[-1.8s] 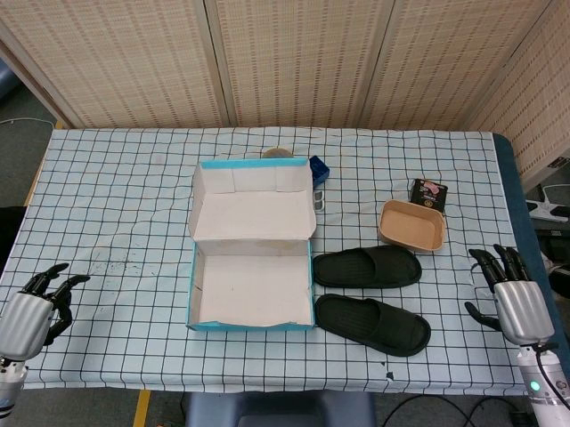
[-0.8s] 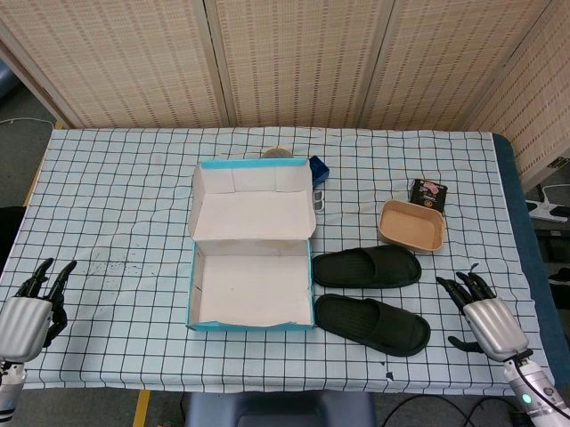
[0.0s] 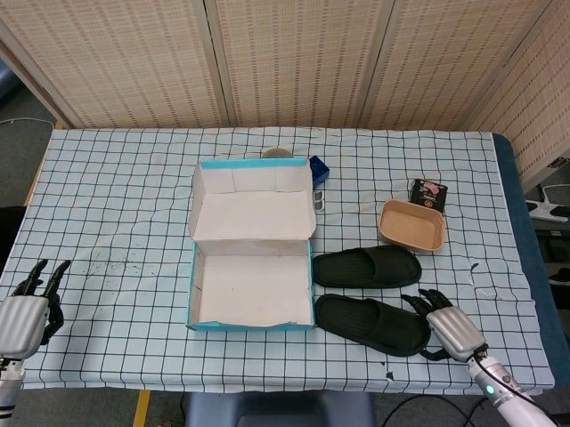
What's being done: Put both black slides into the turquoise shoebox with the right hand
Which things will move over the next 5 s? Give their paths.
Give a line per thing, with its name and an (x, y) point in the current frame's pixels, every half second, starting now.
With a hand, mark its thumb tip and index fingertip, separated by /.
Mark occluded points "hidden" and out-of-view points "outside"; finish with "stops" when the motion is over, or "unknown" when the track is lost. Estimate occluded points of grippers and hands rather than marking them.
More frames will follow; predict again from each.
black slide sandal: (372, 325) (367, 325) (365, 326) (361, 326) (356, 314) (374, 313) (395, 312) (337, 308) (273, 309) (237, 298) (235, 286)
left robot hand: (57, 295)/(70, 261) (53, 295)/(67, 262) (56, 296)/(70, 264) (59, 297)/(74, 267) (60, 298)/(77, 270) (61, 299)/(78, 270) (61, 299)/(78, 270) stops
right robot hand: (419, 351)/(402, 295) (403, 351)/(384, 294) (393, 349)/(374, 297) (383, 345)/(362, 296) (381, 333)/(368, 292) (399, 335)/(389, 288) (420, 337)/(411, 284) (365, 323)/(354, 278) (302, 316)/(285, 278) (264, 303)/(244, 269) (262, 292)/(242, 259)

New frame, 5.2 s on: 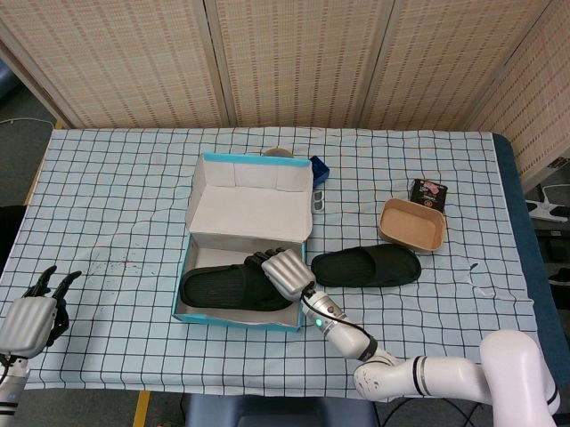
black slide sandal: (239, 287) (251, 290) stops
right robot hand: (265, 293)/(245, 260) (273, 294)/(253, 262) (278, 291)/(252, 251) (345, 288)/(320, 235) (380, 287)/(358, 232) (388, 293)/(369, 242) (391, 295)/(374, 246) (389, 293)/(375, 246) (388, 295)/(373, 249) (389, 294)/(375, 251) (393, 288)/(383, 247)

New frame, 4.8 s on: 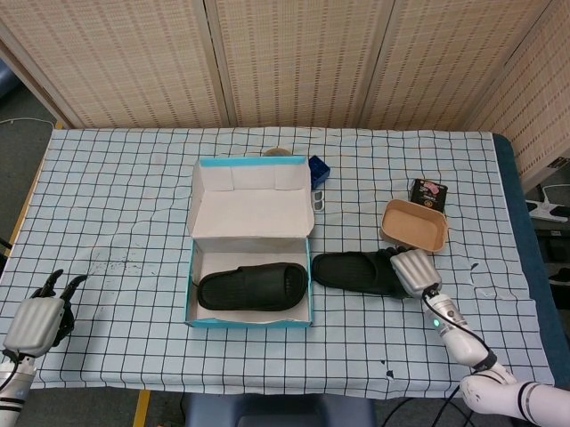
black slide sandal: (253, 287) (253, 287) (253, 287) (253, 287) (252, 288) (251, 294) (252, 297) (253, 296) (253, 298) (246, 310) (244, 312)
black slide sandal: (367, 273) (374, 255) (316, 257) (259, 260) (240, 255) (238, 259) (245, 263) (252, 260) (252, 263) (241, 273) (239, 276)
turquoise shoebox: (250, 244) (250, 244) (250, 244) (250, 244) (250, 244) (249, 245) (250, 245) (252, 242) (252, 243) (241, 252) (239, 254)
right robot hand: (391, 293)/(378, 252) (397, 281)/(390, 239) (344, 281)/(330, 243) (286, 282)/(269, 247) (263, 278)/(247, 243) (260, 280)/(243, 247) (267, 282)/(252, 251) (276, 280)/(262, 249) (277, 283)/(263, 252) (271, 294)/(249, 257) (256, 300)/(242, 268)

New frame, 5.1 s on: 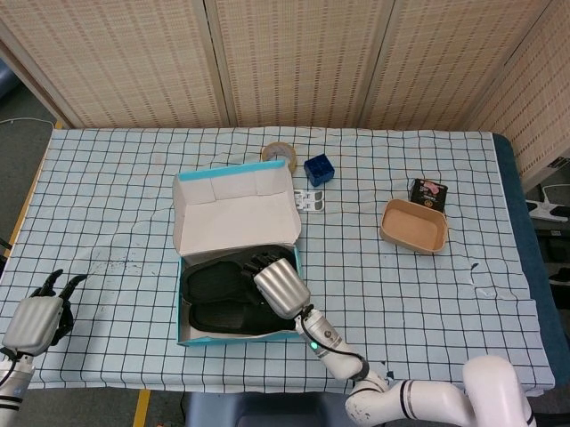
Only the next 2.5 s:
black slide sandal: (244, 312) (245, 312) (245, 312) (255, 307) stops
black slide sandal: (239, 276) (240, 276) (240, 275) (253, 273) stops
turquoise shoebox: (239, 254) (239, 254) (240, 254) (253, 251) stops
right robot hand: (253, 301)/(241, 270) (232, 300)/(220, 273) (216, 301)/(205, 277) (226, 301)/(214, 278) (226, 301)/(214, 278) (234, 297)/(221, 268)

